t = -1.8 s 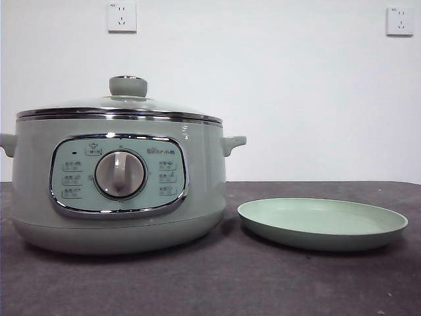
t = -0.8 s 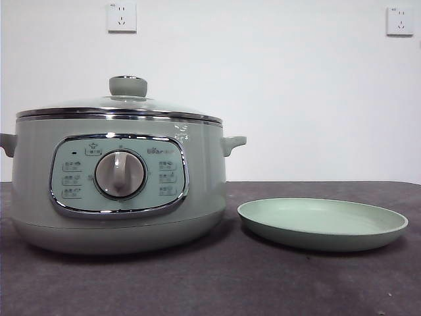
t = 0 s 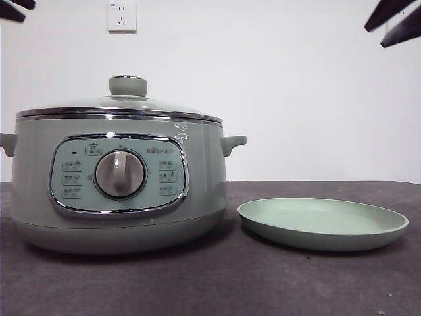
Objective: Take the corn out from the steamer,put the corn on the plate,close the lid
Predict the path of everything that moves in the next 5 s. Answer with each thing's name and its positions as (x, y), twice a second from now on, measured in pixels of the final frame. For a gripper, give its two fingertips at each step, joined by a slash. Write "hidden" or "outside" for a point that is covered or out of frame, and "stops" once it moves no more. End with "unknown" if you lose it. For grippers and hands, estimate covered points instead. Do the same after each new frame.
glass steamer lid with knob: (120, 105) (120, 105) (120, 105) (120, 105) (108, 74) hidden hidden hidden hidden (71, 0) (72, 1)
yellow corn cob: hidden hidden hidden hidden hidden hidden hidden hidden hidden (205, 60) (263, 64)
left gripper: (24, 19)/(34, 7) (59, 58)/(93, 28) (107, 72)/(144, 57) (113, 96)/(151, 89) (100, 59)/(133, 55) outside outside outside outside outside outside
right gripper: (366, 30)/(382, 45) (354, 17)/(391, 56) (354, 17)/(391, 56) (350, 15)/(387, 55) (307, 15)/(342, 58) (188, 52)/(230, 84) (131, 113)/(175, 126) (129, 173)/(163, 174) (129, 178)/(155, 174) (169, 112)/(193, 100) (252, 77)/(276, 59)

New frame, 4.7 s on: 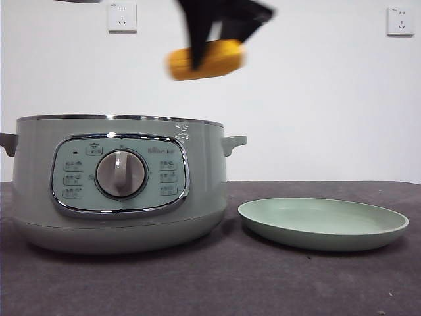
glass steamer lid with knob: (71, 0) (72, 2) (75, 4) (78, 8) (78, 7) (79, 8) (92, 48) (114, 87) (122, 103) (119, 105) (120, 106)
yellow corn cob: (205, 60) (298, 69) (303, 145) (310, 201) (328, 211) (334, 215) stops
left gripper: outside outside outside outside outside outside (87, 33)/(121, 34) (106, 72)/(139, 70) (115, 94)/(149, 90) (113, 96)/(146, 93) (87, 68)/(136, 57)
right gripper: (195, 70)/(220, 55) (286, 82)/(309, 62) (291, 159)/(315, 141) (299, 217)/(323, 199) (312, 223)/(344, 208) (305, 191)/(354, 189) (309, 110)/(363, 118) (328, 75)/(383, 84) (337, 66)/(393, 75) (337, 66)/(393, 75) (334, 62)/(388, 71)

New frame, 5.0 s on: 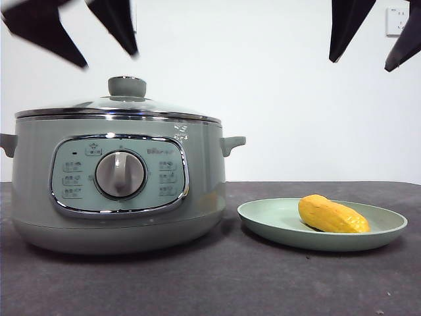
left gripper: (86, 66)/(136, 55) (51, 20)/(86, 0) outside outside outside outside outside outside outside outside outside
right gripper: (334, 62)/(388, 71) (394, 57)/(420, 67) (417, 63)/(420, 74) (419, 63)/(420, 74) (419, 63)/(420, 74) (419, 63)/(420, 74) (419, 63)/(420, 74) (419, 63)/(420, 74) (419, 63)/(420, 74) outside outside

